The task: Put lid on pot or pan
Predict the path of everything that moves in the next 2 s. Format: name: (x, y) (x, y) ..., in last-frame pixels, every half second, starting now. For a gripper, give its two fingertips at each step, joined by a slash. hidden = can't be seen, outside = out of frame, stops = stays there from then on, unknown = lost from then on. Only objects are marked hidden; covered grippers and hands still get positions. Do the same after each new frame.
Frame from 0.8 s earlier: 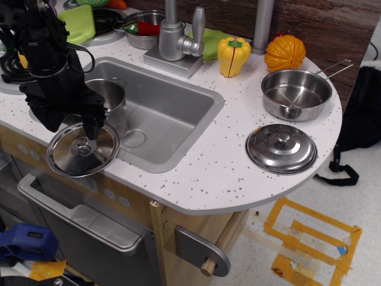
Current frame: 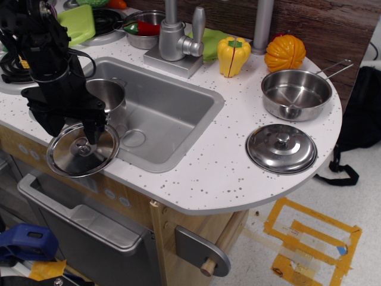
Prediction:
round steel lid with knob: (83, 150) (83, 150) (82, 149) (72, 139) (63, 111)
black robot gripper: (56, 136)/(93, 144) (62, 142)/(99, 150) (71, 146)/(90, 150) (66, 138)/(76, 140) (56, 110)/(65, 111)

